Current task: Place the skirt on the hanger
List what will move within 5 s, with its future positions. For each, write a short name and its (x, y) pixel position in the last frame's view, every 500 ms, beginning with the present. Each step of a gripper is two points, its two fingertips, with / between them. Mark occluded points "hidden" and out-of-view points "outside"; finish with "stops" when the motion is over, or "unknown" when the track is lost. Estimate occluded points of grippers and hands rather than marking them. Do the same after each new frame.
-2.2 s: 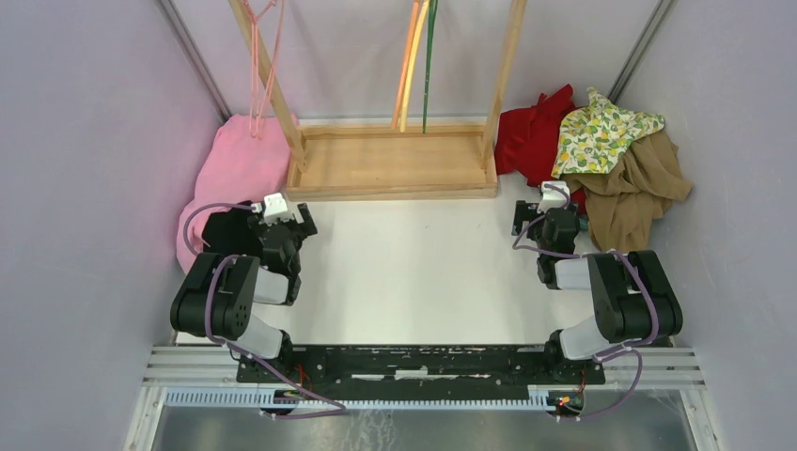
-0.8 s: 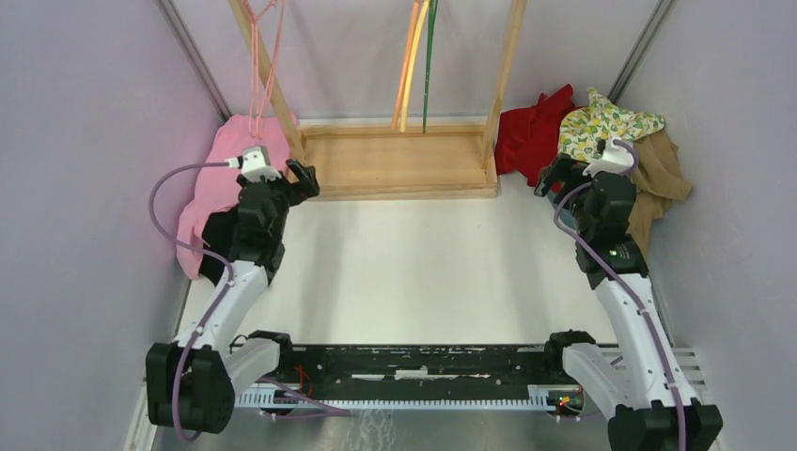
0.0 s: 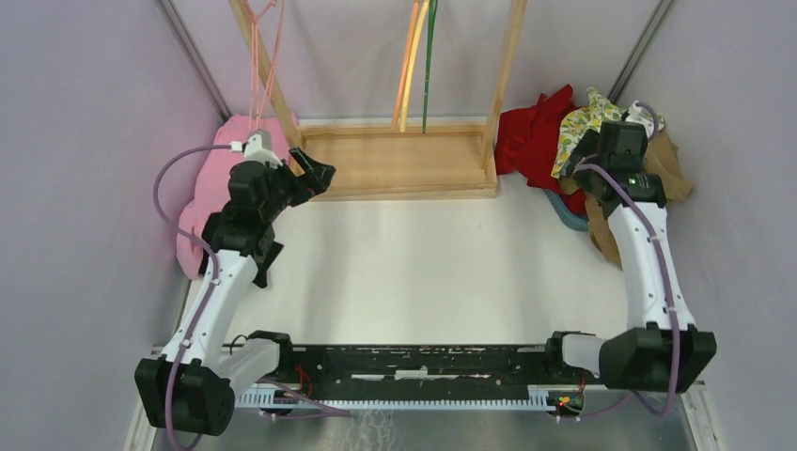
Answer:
lemon-print skirt: (603, 135) (603, 135) (595, 146) (583, 162) (571, 179) (524, 209) (470, 241) (453, 254) (428, 276) (408, 287) (410, 284)
robot's left gripper: (306, 180)/(332, 168) (329, 198)/(353, 188) (336, 201)/(361, 191) (337, 202)/(364, 192) (347, 205)/(373, 198) (349, 204)/(374, 200) (347, 217)/(373, 212) (346, 222)/(372, 217) (334, 224)/(363, 217) (333, 226)/(362, 219) (340, 230)/(370, 221)
robot's right gripper: (572, 169)/(601, 185) (572, 159)/(590, 178) (568, 159)/(579, 173) (590, 140)/(590, 140) (600, 94)/(600, 94) (557, 109)/(557, 109) (426, 175)/(426, 175) (403, 210)/(403, 210) (369, 237)/(369, 237) (405, 248)/(431, 234) (447, 215)/(467, 215)

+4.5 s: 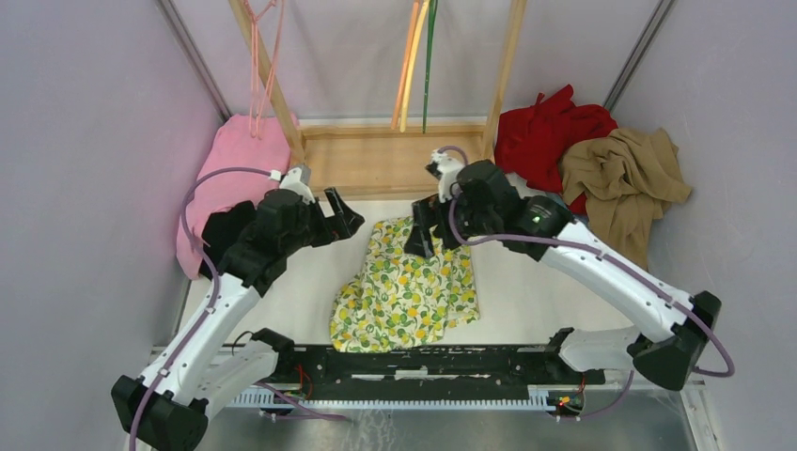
lemon-print skirt: (408, 287) (410, 284) (410, 284) (409, 283) (401, 276) (370, 255) (369, 259) stops
robot's left gripper: (333, 226)/(362, 219) (340, 230)/(370, 221) (350, 235)/(379, 228) (377, 236)/(377, 236) (371, 206)/(371, 206) (360, 193)/(360, 193) (355, 213)/(355, 213) stops
robot's right gripper: (407, 246)/(433, 233) (447, 215)/(467, 215) (443, 211)/(466, 209) (447, 218)/(452, 218) (457, 196)/(457, 196) (452, 201)/(460, 201) (428, 267)/(440, 262) (431, 269)/(445, 262) (422, 273)/(436, 265) (430, 271)/(442, 265) (428, 273)/(438, 268)

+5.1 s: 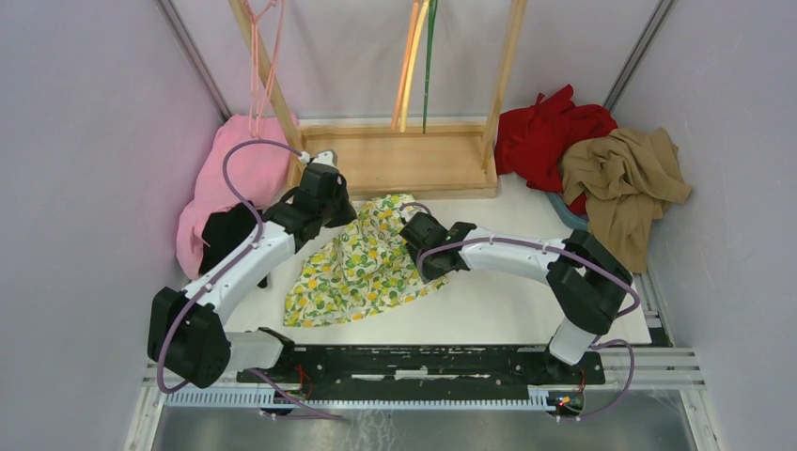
lemon-print skirt: (367, 263) (367, 263) (375, 263) (387, 267) (387, 273) (391, 275) (397, 278) (395, 276) stops
pink wire hangers: (263, 62) (263, 62) (263, 62) (263, 62) (264, 62) (275, 62) (288, 62) (280, 60) (273, 58) stops
robot's left gripper: (353, 212)/(353, 212) (352, 212)/(352, 212) (349, 212)/(349, 212) (333, 209)/(333, 209) (310, 208)/(324, 202) (376, 213)/(392, 212) (426, 251)/(443, 257) (438, 286)/(456, 300) (440, 274)/(459, 288) (444, 268)/(464, 282) (445, 272)/(445, 272)
robot's right gripper: (427, 275)/(439, 268) (433, 273)/(433, 273) (444, 265)/(444, 265) (479, 282)/(479, 282) (479, 283)/(479, 283) (483, 266)/(483, 266) (479, 265)/(479, 265) (465, 254)/(465, 254) (458, 252)/(458, 252) stops

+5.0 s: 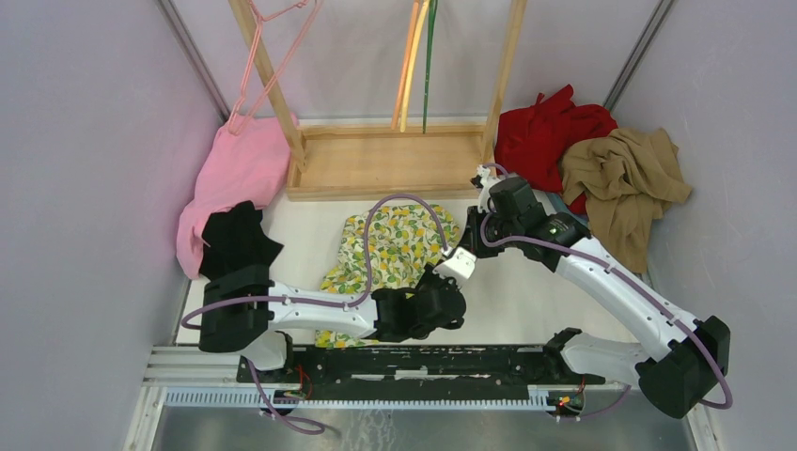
robot's left gripper: (445, 272)/(445, 272) (433, 266)/(447, 274) (430, 268)/(448, 280) (429, 279)/(448, 294) (432, 270)/(450, 283) (442, 270)/(442, 270) (412, 231)/(412, 231) (388, 238)/(388, 238) (386, 236)/(386, 236) (381, 232)/(381, 232) (377, 227)/(377, 227)
robot's right gripper: (456, 251)/(456, 251) (456, 251)/(456, 251) (456, 250)/(456, 250) (455, 248)/(455, 248) (455, 248)/(455, 248) (454, 249)/(454, 249) (458, 230)/(472, 228) (448, 220)/(464, 213) (437, 234)/(448, 220) (435, 227)/(446, 210) (428, 228)/(435, 211)

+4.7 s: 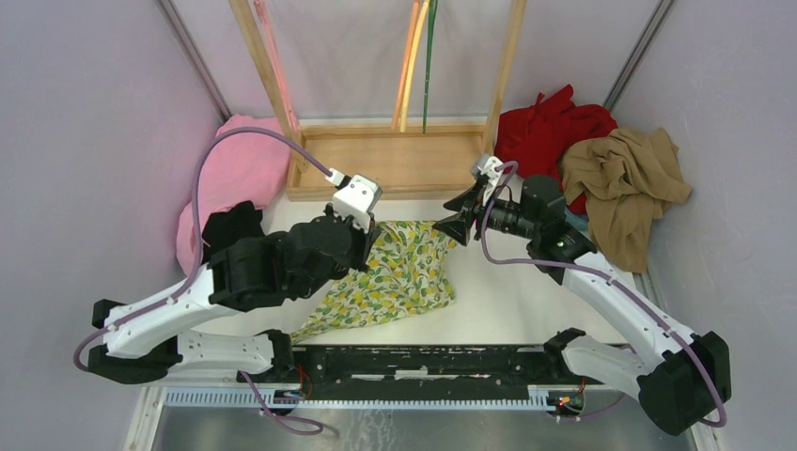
lemon-print skirt: (385, 278) (384, 279) (396, 266) (409, 252) (440, 250) (428, 259) (413, 246) (400, 233) (396, 236) stops
yellow-orange hangers: (410, 62) (410, 62) (410, 62) (410, 62) (410, 62) (410, 62) (399, 57) (389, 51) (407, 59) (421, 61) (426, 59)
green hanger: (428, 62) (428, 62) (428, 62) (428, 62) (428, 62) (428, 62) (428, 54) (428, 46) (430, 57) (435, 60) (440, 59)
robot's left gripper: (379, 230)/(379, 230) (375, 227)/(375, 227) (375, 221)/(375, 221) (383, 199)/(383, 199) (412, 207)/(412, 207) (379, 191)/(379, 191) (349, 177)/(349, 177) (344, 167)/(344, 167) (321, 166)/(333, 163) (344, 186)/(358, 184) (351, 234)/(366, 234)
robot's right gripper: (434, 224)/(443, 206) (425, 225)/(428, 215) (418, 224)/(418, 224) (460, 188)/(460, 188) (486, 197)/(486, 197) (466, 180)/(466, 180) (412, 164)/(412, 164) (404, 152)/(407, 150) (432, 173)/(451, 164) (461, 258)/(477, 255) (455, 270)/(472, 269)

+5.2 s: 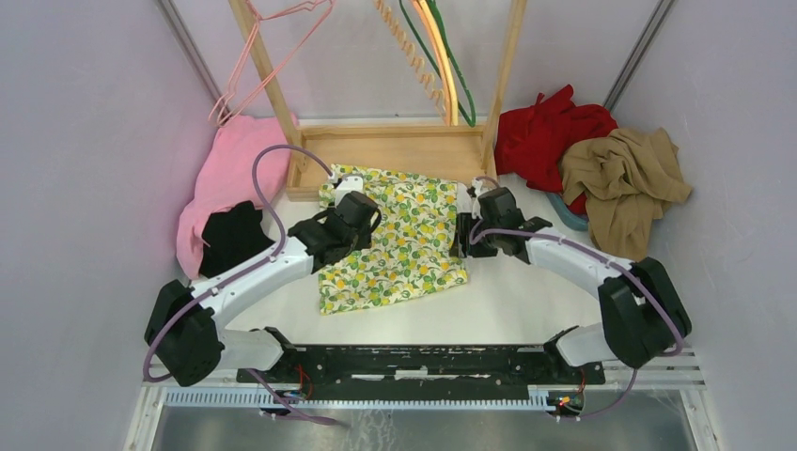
yellow-orange hangers: (427, 59) (425, 61) (418, 62) (412, 62) (406, 62) (399, 61) stops
green hanger: (441, 59) (441, 60) (441, 61) (433, 62) (427, 60) stops
robot's left gripper: (349, 234)/(364, 234) (348, 247)/(363, 247) stops
robot's right gripper: (451, 253)/(466, 252) (446, 233)/(458, 233) (446, 236)/(461, 236) (440, 230)/(449, 230) (439, 228)/(440, 228) (429, 211)/(430, 211) (415, 209)/(416, 209) (441, 221)/(452, 221) (452, 234)/(465, 234) (440, 224)/(447, 224) (430, 223)/(430, 223)

